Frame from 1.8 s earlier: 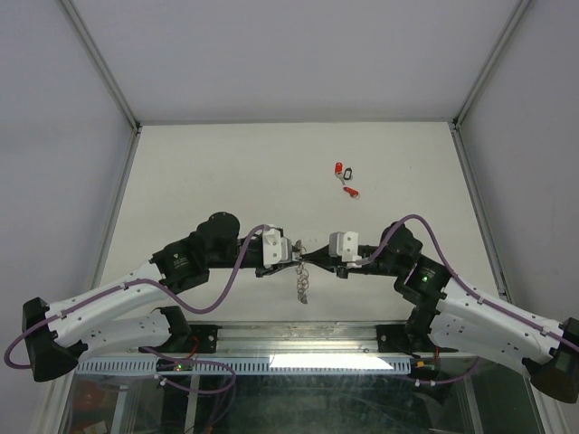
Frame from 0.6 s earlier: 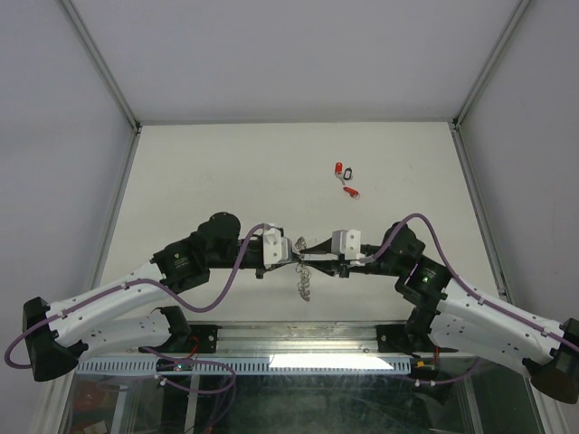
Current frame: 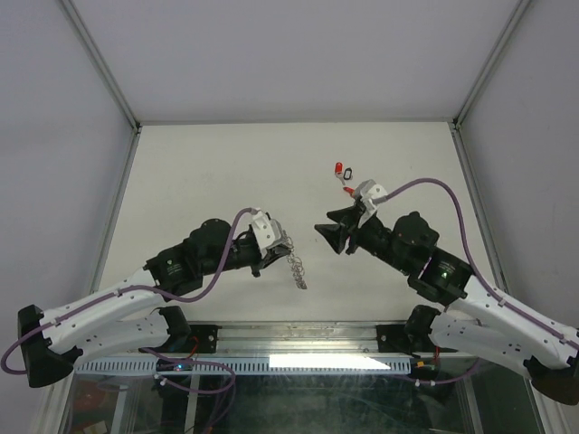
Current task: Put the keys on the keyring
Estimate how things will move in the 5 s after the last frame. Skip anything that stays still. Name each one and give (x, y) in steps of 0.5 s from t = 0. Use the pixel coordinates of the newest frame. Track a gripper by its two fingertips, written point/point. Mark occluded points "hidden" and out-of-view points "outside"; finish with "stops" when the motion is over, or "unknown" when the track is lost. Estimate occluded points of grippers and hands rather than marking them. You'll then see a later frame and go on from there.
key with red tag: (339, 172) (339, 172) (339, 172) hidden hidden (339, 172) (339, 172) (339, 172) hidden (323, 187) (323, 224)
robot's right gripper: (316, 224)/(326, 214) (328, 222)/(343, 220) (351, 207)/(366, 209) (339, 188)/(351, 189) (333, 172)/(342, 173) (334, 171)/(342, 173) (333, 172)/(341, 173) (334, 169)/(340, 170) (337, 170)/(337, 170) (331, 190)/(331, 190) (326, 218)/(326, 218)

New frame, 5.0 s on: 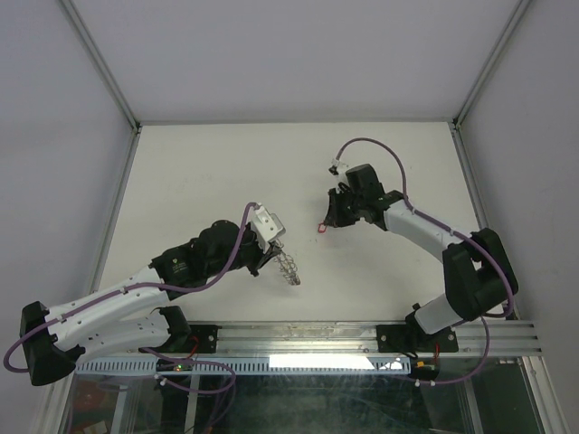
key with red tag: (323, 227) (326, 260) (333, 260) (336, 260) (336, 260) (336, 260) (336, 260) (336, 261) (340, 262) (333, 250) (321, 246)
robot's right gripper: (325, 222)/(325, 222) (329, 256)/(329, 256) (335, 251)/(339, 250) (337, 232)/(348, 231) (340, 245)/(351, 243) (328, 252)/(337, 249) (332, 250)/(338, 248) (334, 252)/(338, 250) (336, 252)/(336, 252) (333, 242)/(333, 242) (320, 238)/(320, 238)

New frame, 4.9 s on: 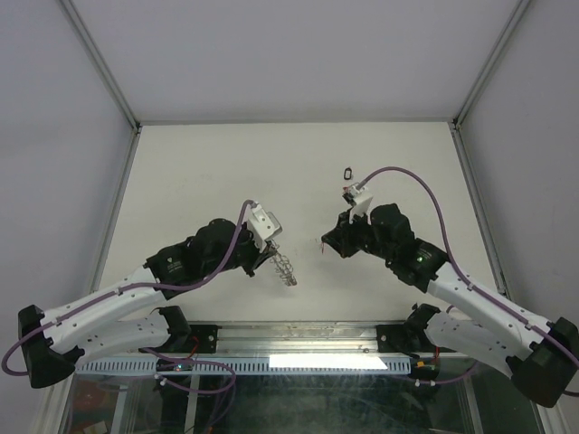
key with red tag: (323, 245) (310, 252) (304, 256) (297, 255) (294, 253) (292, 250) stops
robot's right gripper: (323, 237)/(323, 237) (309, 244)/(309, 244) (302, 248)/(302, 248) (296, 246)/(296, 246) (290, 245)/(290, 245) (285, 242)/(285, 242) (284, 239)/(284, 239) (284, 239)/(284, 239) (287, 237)/(287, 237) stops

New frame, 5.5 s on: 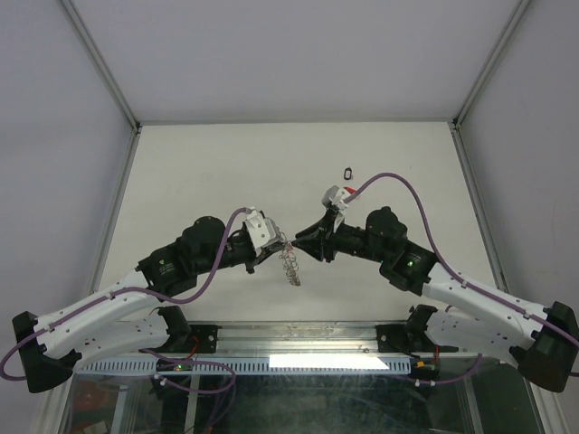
metal keyring with many small rings: (288, 257) (288, 259) (288, 260) (288, 262) (288, 264) (288, 266) (288, 268) (288, 269) stops
key with red tag: (290, 247) (290, 249) (290, 251) (290, 253) (290, 256) (290, 258) (290, 260) (290, 262) stops
robot's left gripper: (284, 245)/(284, 246) (286, 251)/(286, 252) (288, 262)/(288, 264) stops
robot's right gripper: (292, 241)/(295, 236) (303, 240)/(307, 229) (294, 261)/(293, 250) (288, 263)/(287, 256) (286, 262)/(286, 259) (285, 263)/(285, 263) (287, 269)/(286, 259) (290, 265)/(290, 258) (288, 265)/(287, 257) (287, 265)/(286, 253) (284, 264)/(283, 248)

